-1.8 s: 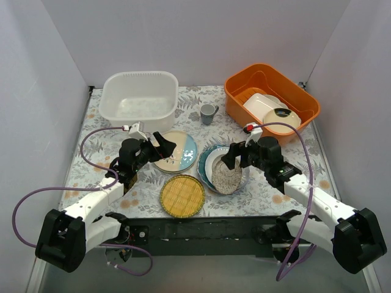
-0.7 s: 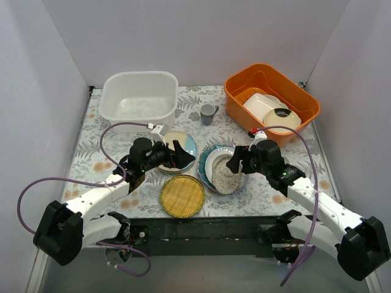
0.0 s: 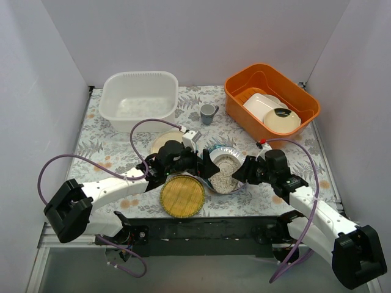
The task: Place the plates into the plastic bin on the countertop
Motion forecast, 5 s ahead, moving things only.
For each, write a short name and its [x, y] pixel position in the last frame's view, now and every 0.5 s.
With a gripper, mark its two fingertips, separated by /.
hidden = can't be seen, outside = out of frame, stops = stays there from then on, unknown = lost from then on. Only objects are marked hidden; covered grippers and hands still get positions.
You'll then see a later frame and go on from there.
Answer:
speckled small plate: [225, 175] [223, 175] [222, 174] [220, 174] [219, 174] [219, 174] [219, 174] [216, 173] [212, 169] [210, 167] [212, 171]
robot's left gripper: [204, 162]/[219, 168] [203, 165]/[219, 171] [203, 168]/[217, 173] [201, 168]/[214, 172] [201, 171]/[211, 174] [204, 173]/[209, 175] [207, 171]/[209, 172] [203, 171]/[205, 171] [200, 170]/[202, 171] [197, 166]/[199, 166] [200, 169]/[202, 169]
robot's right gripper: [232, 175]/[239, 176] [232, 177]/[237, 178] [231, 177]/[235, 178] [230, 178]/[233, 178] [229, 178]/[232, 178] [226, 180]/[228, 180] [226, 181]/[230, 180] [227, 178]/[234, 177] [224, 175]/[231, 174] [223, 173]/[230, 172] [220, 171]/[226, 170]

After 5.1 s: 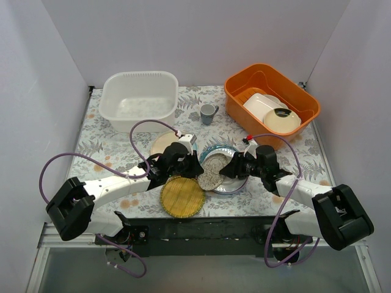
speckled small plate: [213, 172] [214, 175] [214, 177] [213, 180] [213, 181] [213, 181] [212, 178] [207, 152] [202, 125] [191, 103] [169, 79]
robot's left gripper: [201, 170]/[203, 170] [202, 178]/[206, 179] [203, 178]/[209, 180] [207, 173]/[211, 174] [208, 176]/[211, 177] [206, 175]/[209, 175] [205, 172]/[207, 173] [198, 147]/[201, 147] [194, 120]/[196, 120] [183, 102]/[185, 101] [159, 79]/[160, 77]
robot's right gripper: [220, 171]/[226, 170] [222, 169]/[226, 168] [221, 166]/[224, 165] [219, 167]/[221, 166] [218, 166]/[222, 164] [218, 168]/[226, 163] [220, 167]/[231, 161] [224, 168]/[236, 163] [224, 171]/[236, 166] [224, 172]/[236, 167] [224, 175]/[236, 171]

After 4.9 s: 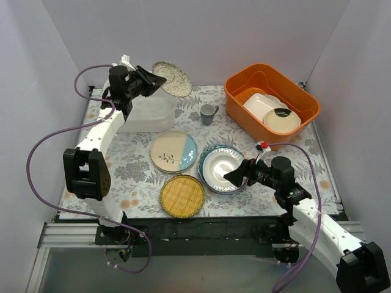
speckled small plate: [172, 79] [148, 79] [148, 81] [149, 98] [150, 99] [156, 102] [155, 105] [158, 108] [158, 109] [158, 109] hidden
robot's left gripper: [163, 81]/[165, 79] [141, 83]/[142, 80] [140, 84]/[141, 82] [142, 101]/[143, 99] [143, 101]/[144, 99] [150, 105]/[152, 103] [150, 109]/[152, 107] [143, 111]/[153, 101] [135, 96]/[149, 82] [146, 98]/[162, 86] [154, 104]/[172, 95]

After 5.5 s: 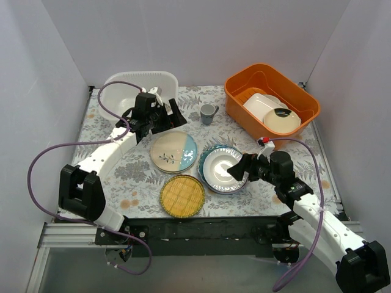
white fluted plate: [224, 170] [224, 170] [224, 170] [224, 170] [224, 170] [224, 170] [224, 170] [224, 170] [224, 170] [222, 169] [219, 163]
robot's left gripper: [168, 127]/[186, 121] [181, 144]/[197, 141] [187, 153]/[202, 151] [194, 156]/[208, 156] [200, 164]/[214, 164] [206, 169]/[219, 168] [210, 171]/[212, 171] [210, 170]/[212, 170] [210, 171]/[212, 170] [208, 169]/[210, 169] [205, 163]/[207, 163]
robot's right gripper: [228, 169]/[242, 167] [234, 169]/[250, 169] [239, 169]/[252, 170] [242, 170]/[249, 171] [241, 171]/[247, 172] [240, 172]/[245, 172] [240, 172]/[245, 172] [239, 172]/[245, 172] [234, 170]/[248, 171] stops

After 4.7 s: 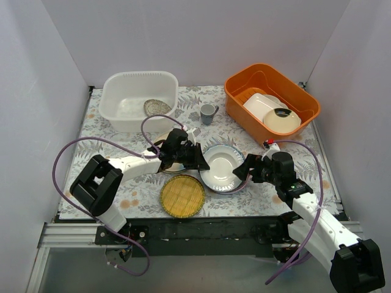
white fluted plate: [222, 168] [218, 161] [207, 153] [200, 143] [195, 133] [187, 119] [174, 107] [161, 95] [154, 87] [149, 81] [150, 88]
robot's left gripper: [208, 168]/[209, 168] [202, 161]/[204, 161] [193, 154]/[194, 154] [185, 144]/[187, 144] [181, 139]/[182, 138] [176, 121]/[178, 120] [167, 105]/[169, 104] [155, 103]/[156, 102] [144, 95]/[145, 93] [139, 90]/[140, 89] [141, 99]/[142, 98]
robot's right gripper: [234, 170]/[249, 171] [234, 170]/[249, 170] [235, 167]/[250, 167] [233, 169]/[249, 169] [232, 170]/[247, 170] [229, 173]/[243, 172] [228, 174]/[242, 173] stops

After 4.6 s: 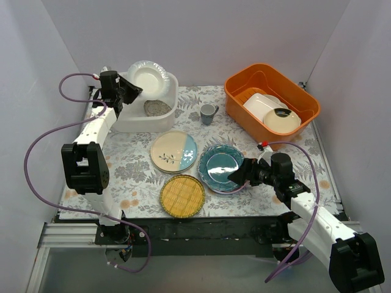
white fluted plate: [148, 80] [150, 91] [152, 102] [153, 104] [154, 107] stops
robot's left gripper: [140, 91]/[141, 89] [141, 101]/[142, 100] [143, 111]/[145, 109] [143, 111]/[145, 110] [141, 115]/[144, 111] [132, 112]/[145, 98] [130, 101]/[144, 87] [149, 101]/[165, 90] [168, 124]/[185, 117] [182, 136]/[199, 132] [184, 140]/[200, 136]
robot's right gripper: [228, 176]/[241, 175] [228, 177]/[241, 176] [228, 177]/[240, 176] [227, 176]/[240, 176] [227, 176]/[240, 175] [227, 176]/[240, 175] [227, 176]/[240, 174] [227, 172]/[240, 171] [228, 170]/[242, 169] [233, 171]/[249, 171] [233, 170]/[248, 171]

